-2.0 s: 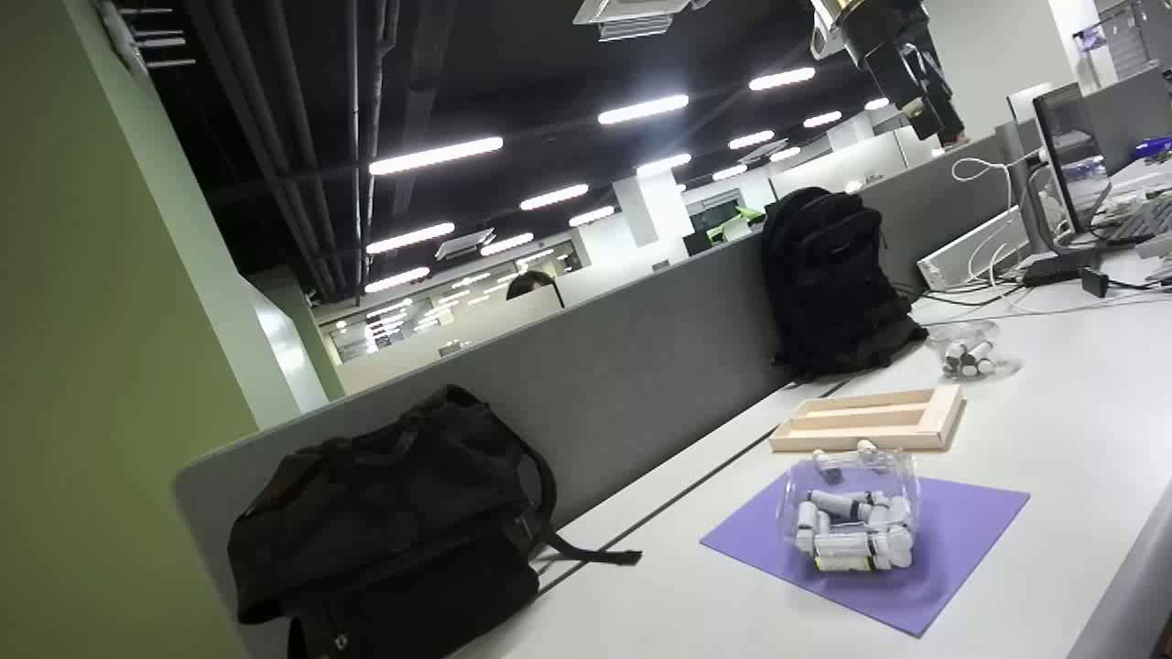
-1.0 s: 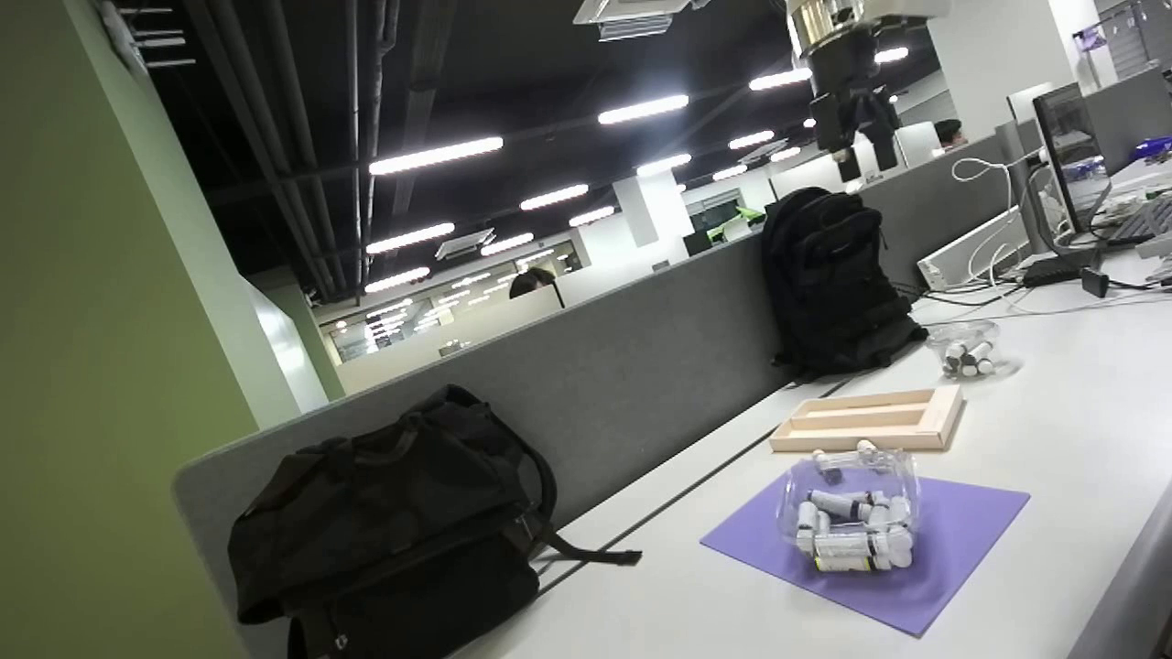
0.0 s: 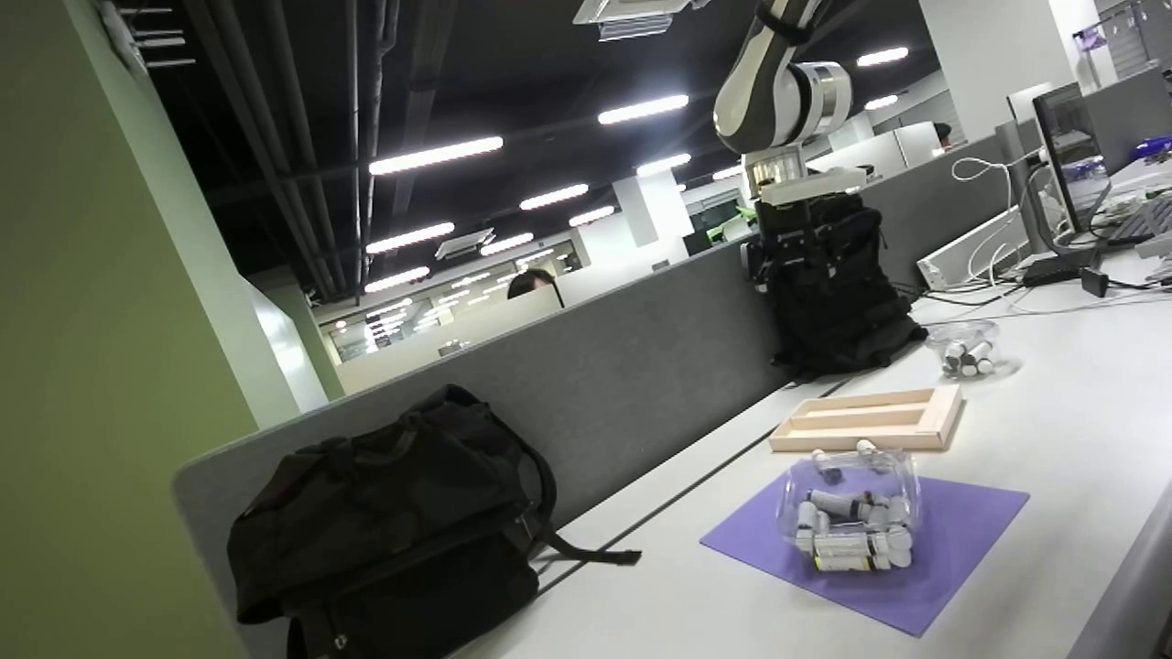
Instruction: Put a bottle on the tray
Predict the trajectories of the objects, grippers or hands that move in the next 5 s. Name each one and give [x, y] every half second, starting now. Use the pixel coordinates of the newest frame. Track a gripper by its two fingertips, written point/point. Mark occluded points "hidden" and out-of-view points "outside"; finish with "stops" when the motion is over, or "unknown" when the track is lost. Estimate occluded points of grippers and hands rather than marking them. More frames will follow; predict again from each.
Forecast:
small white bottle with dark label: [826, 465] [826, 465] [826, 465] [826, 465] [826, 465] [834, 435] [843, 405] [855, 376] [879, 357] [877, 356] [869, 352]
gripper: [824, 293]/[773, 306] [829, 323]/[777, 334] [850, 409]/[794, 417] [856, 445]/[800, 453] [845, 460]/[803, 465] [837, 464]/[816, 467] [833, 422]/[812, 424] [876, 373]/[861, 380] [888, 349]/[879, 359] [887, 350]/[880, 360] [873, 343]/[875, 350]

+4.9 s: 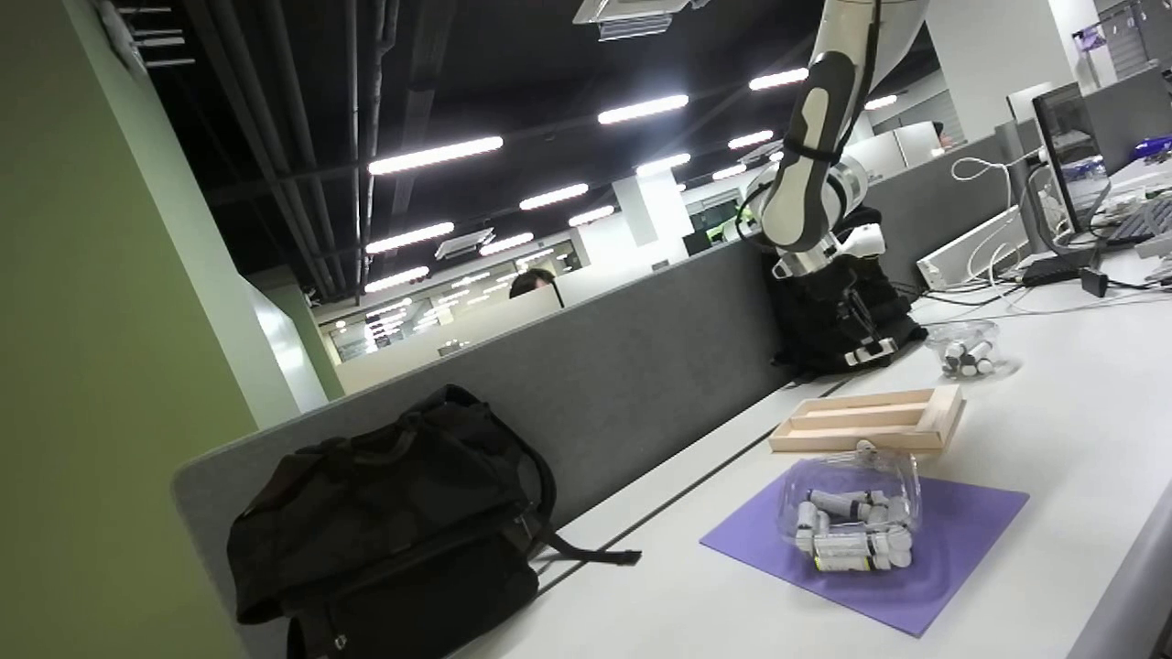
small white bottle with dark label: [870, 351] [866, 354] [864, 355] [863, 360] [879, 412] [873, 427] [877, 422] [896, 414] stops
small white bottle: [872, 454] [872, 454] [872, 454] [872, 454] [872, 454] [866, 458] [863, 459] [864, 458] [882, 452] [901, 449] [908, 449]
gripper: [875, 344]/[876, 351] [860, 347]/[869, 351] [863, 351]/[875, 352] [857, 356]/[873, 355] [873, 405]/[891, 404] [864, 424]/[882, 424] [870, 414]/[887, 413] [890, 410]/[907, 407] [889, 414]/[907, 410] [871, 413]/[890, 408] [891, 400]/[910, 392]

